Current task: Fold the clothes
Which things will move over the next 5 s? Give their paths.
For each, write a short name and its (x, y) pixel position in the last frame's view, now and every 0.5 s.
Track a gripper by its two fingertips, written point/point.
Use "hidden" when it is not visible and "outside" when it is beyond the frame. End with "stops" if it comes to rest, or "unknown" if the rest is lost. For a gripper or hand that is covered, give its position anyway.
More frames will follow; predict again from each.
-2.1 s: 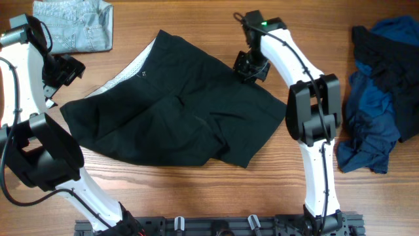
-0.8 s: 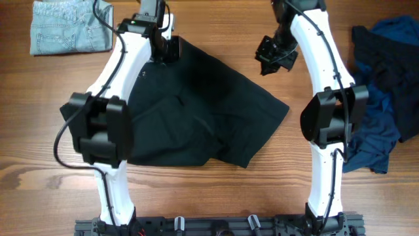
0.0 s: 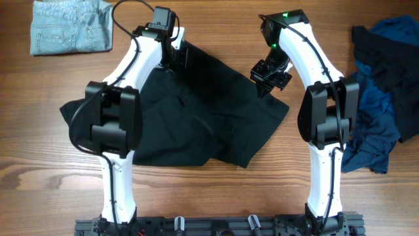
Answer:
black shorts: (177, 106) (177, 106) (177, 106) (179, 105) (179, 99) (180, 93) (180, 92) stops
robot's left gripper: (180, 65)/(180, 65) (181, 67)/(181, 67) (182, 65)/(182, 65) (185, 62)/(185, 62) (180, 46)/(180, 46) (147, 44)/(147, 44) (141, 44)/(141, 44) (136, 43)/(136, 43) (105, 34)/(130, 23) (73, 43)/(99, 28) (55, 49)/(81, 32)
robot's right gripper: (261, 97)/(261, 97) (261, 111)/(261, 111) (260, 113)/(262, 115) (262, 98)/(263, 99) (265, 84)/(267, 85) (271, 74)/(273, 75) (275, 57)/(277, 58) (287, 18)/(292, 20) (214, 55)/(237, 54) (168, 69)/(194, 72) (160, 82)/(183, 88)

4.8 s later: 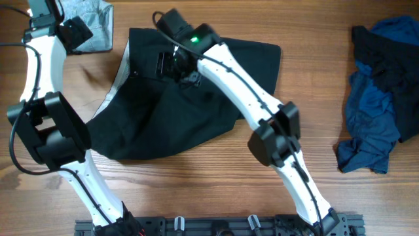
black shorts: (182, 90) (182, 90) (182, 90) (182, 90) (182, 90) (182, 90) (182, 90) (185, 86) (188, 81) (190, 87) (189, 100)
robot's right gripper: (159, 78)/(183, 84) (159, 72)/(183, 74) (164, 76)/(186, 59) (168, 94)/(186, 79) (169, 94)/(180, 84) (175, 90)/(175, 90) (187, 90)/(187, 90) (197, 102)/(197, 102) (212, 87)/(212, 87) (239, 85)/(239, 85) (244, 105)/(247, 106)

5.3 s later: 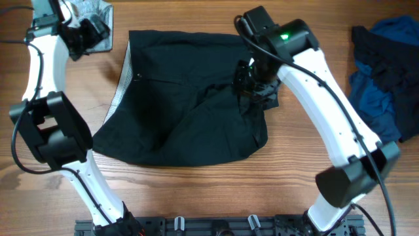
black shorts: (189, 100) (189, 100) (189, 100) (189, 100) (189, 100) (188, 101) (188, 103) (192, 106) (196, 110) stops
robot's left gripper: (90, 47)/(112, 31) (150, 58)/(171, 52) (152, 68)/(177, 61) (152, 63)/(177, 57) (153, 59)/(177, 53) (152, 59)/(177, 53) (152, 59)/(177, 53) (147, 57)/(173, 52) (146, 51)/(172, 47) stops
robot's right gripper: (234, 93)/(248, 98) (231, 97)/(256, 103) (232, 97)/(255, 97) (232, 112)/(252, 109) (230, 116)/(251, 113) (215, 126)/(230, 122) (231, 126)/(231, 126) (239, 137)/(240, 137) (241, 123)/(243, 124) (243, 129)/(259, 133) (240, 134)/(255, 137)

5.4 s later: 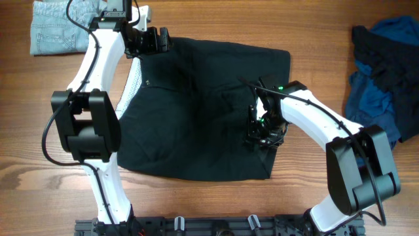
black shorts: (196, 110) (196, 111) (196, 112) (201, 116) (207, 124) (207, 126) (207, 126) (207, 126) (207, 126) (207, 126) (205, 123)
robot's left gripper: (146, 48)/(171, 44) (146, 48)/(171, 44) (144, 48)/(170, 44) (143, 48)/(169, 44) (143, 48)/(169, 44) (156, 47)/(165, 46) (171, 56)/(171, 56) (177, 65)/(177, 65) (183, 75)/(183, 75) (184, 74)/(184, 74) (178, 68)/(178, 68)
robot's right gripper: (243, 145)/(257, 147) (241, 137)/(250, 139) (243, 144)/(243, 144) (248, 149)/(248, 149) (252, 156)/(253, 156) (246, 134)/(265, 145) (254, 96)/(277, 112) (263, 89)/(263, 89) (275, 77)/(275, 77) (276, 79)/(276, 79) (272, 80)/(272, 80)

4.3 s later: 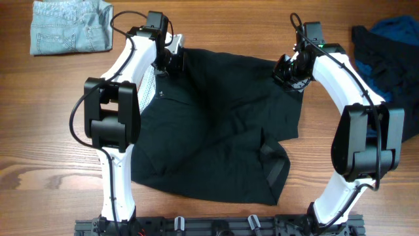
black shorts: (207, 126) (206, 124) (202, 119) (190, 107) (177, 95) stops
robot's left gripper: (184, 73)/(184, 73) (183, 71)/(183, 71) (167, 62)/(167, 62) (144, 52)/(144, 52) (116, 53)/(125, 47) (116, 54)/(136, 42) (122, 52)/(145, 39) stops
robot's right gripper: (275, 81)/(275, 81) (276, 73)/(276, 73) (270, 74)/(270, 74) (264, 46)/(264, 46) (263, 52)/(263, 52) (259, 69)/(279, 75) (232, 105)/(249, 102) (229, 114)/(245, 109) (226, 121)/(241, 116) (223, 121)/(236, 117) (224, 117)/(233, 115)

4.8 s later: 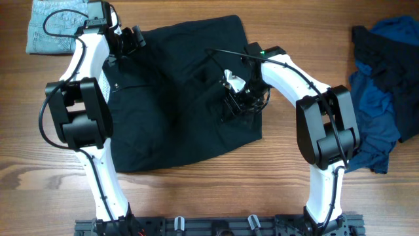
black shorts: (175, 94) (175, 94) (176, 94) (176, 94) (178, 94) (181, 95) (188, 100) (191, 102) stops
robot's left gripper: (122, 54)/(145, 42) (122, 54)/(145, 42) (122, 54)/(145, 42) (122, 54)/(145, 42) (122, 54)/(145, 42) (121, 54)/(144, 41) (121, 51)/(143, 38) (120, 51)/(143, 38) (108, 26)/(135, 15) (104, 30)/(133, 19) (109, 32)/(137, 21)
robot's right gripper: (224, 119)/(234, 116) (226, 118)/(232, 116) (233, 123)/(233, 123) (248, 130)/(248, 130) (250, 134)/(251, 134) (258, 136)/(259, 136) (275, 169)/(276, 169) (261, 162)/(295, 169) (238, 103)/(269, 109) (230, 55)/(258, 60) outside

